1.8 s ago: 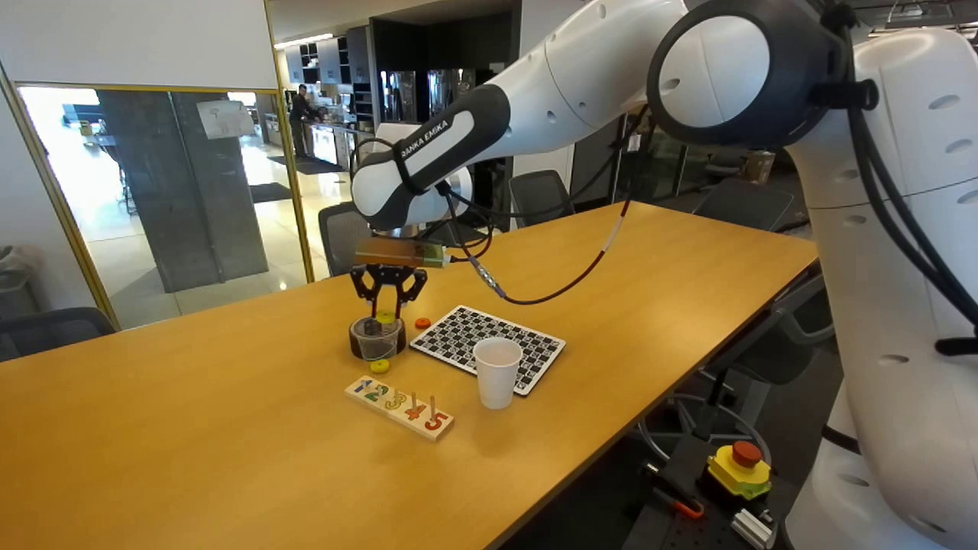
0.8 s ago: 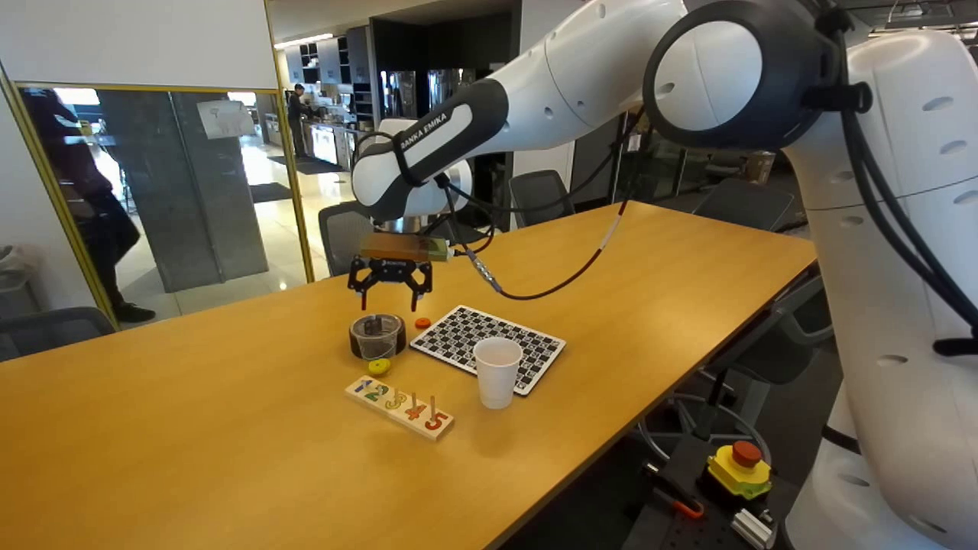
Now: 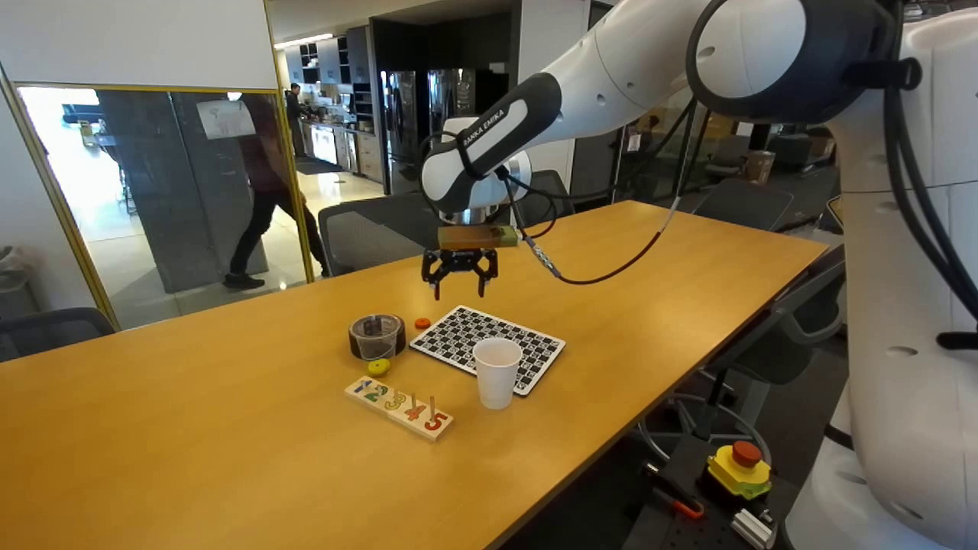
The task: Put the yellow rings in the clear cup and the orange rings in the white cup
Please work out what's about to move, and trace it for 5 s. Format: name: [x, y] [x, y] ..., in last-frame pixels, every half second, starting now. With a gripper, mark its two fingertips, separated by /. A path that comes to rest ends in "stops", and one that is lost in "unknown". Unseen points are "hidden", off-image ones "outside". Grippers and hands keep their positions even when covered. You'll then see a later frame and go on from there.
gripper: [480, 295]/[440, 298] [503, 324]/[466, 333] [508, 345]/[473, 356] [510, 355]/[476, 368] [513, 361]/[478, 374] [512, 365]/[478, 377] [512, 365]/[477, 377] [505, 368]/[488, 373] [509, 352]/[492, 357] [514, 305]/[496, 307] [512, 303]/[493, 304]

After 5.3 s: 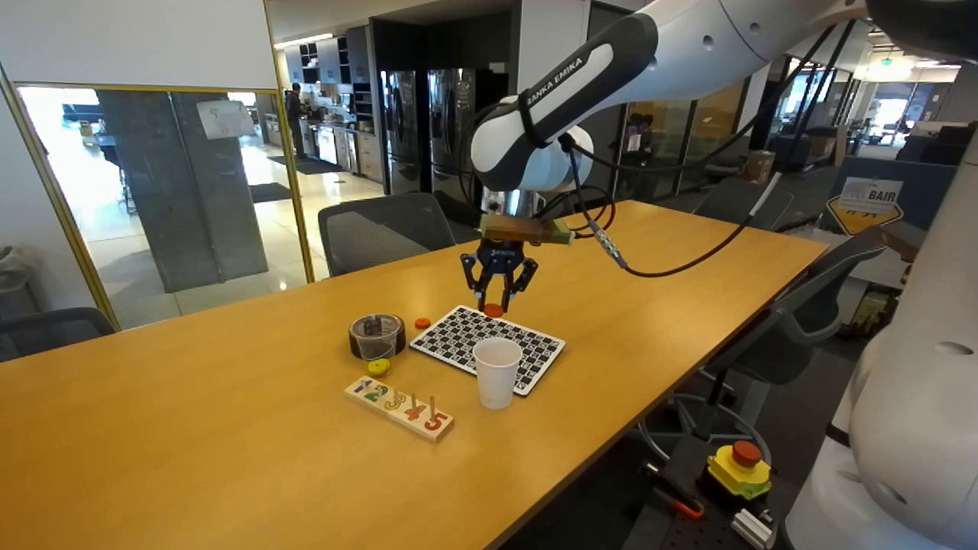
orange ring: [494, 310] [492, 329] [495, 339] hidden hidden hidden hidden hidden hidden hidden hidden
gripper: [504, 311]/[483, 310] [503, 331]/[482, 330] [505, 340]/[484, 340] [518, 327]/[474, 323] [507, 290]/[465, 288] [491, 292]/[457, 301] [476, 288]/[449, 301] [461, 292]/[436, 306] [449, 303]/[423, 317] [444, 308]/[419, 322] [441, 312]/[415, 326]

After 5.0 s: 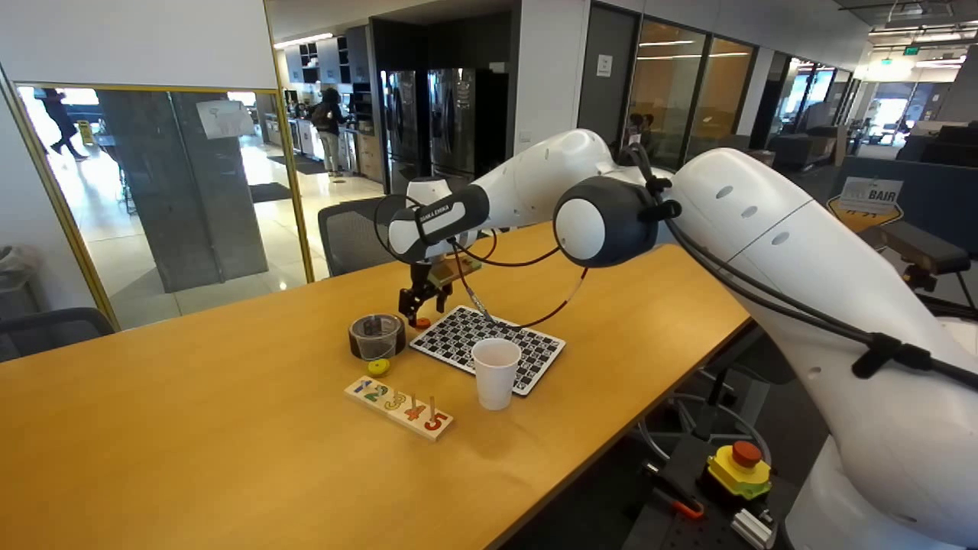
orange ring: [422, 322] [424, 320] [427, 319] [434, 308] [445, 293] [462, 299] [481, 313] [490, 322] [492, 333] [494, 345] hidden
gripper: [441, 312]/[415, 326] [436, 319]/[417, 329] [434, 321]/[422, 327] [442, 299]/[429, 305] [455, 285]/[439, 289] [473, 302]/[457, 306] [494, 316]/[477, 319] [500, 320]/[483, 324] [503, 335]/[485, 339] [504, 343]/[485, 348] [513, 340]/[476, 349]

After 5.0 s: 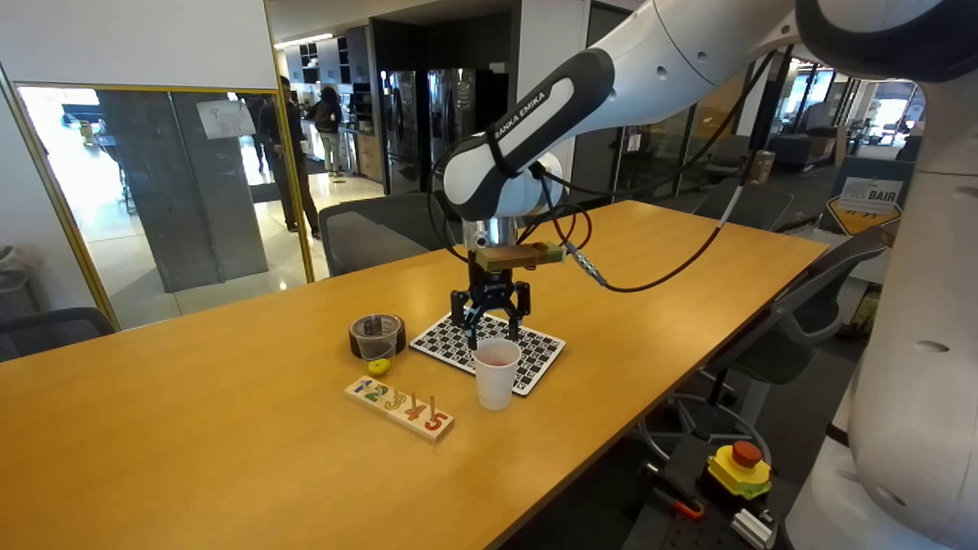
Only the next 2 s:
gripper: [513, 340]/[476, 349] [551, 305]/[510, 313] [612, 274]/[568, 280] [681, 260]/[634, 270] [700, 269]/[653, 279]

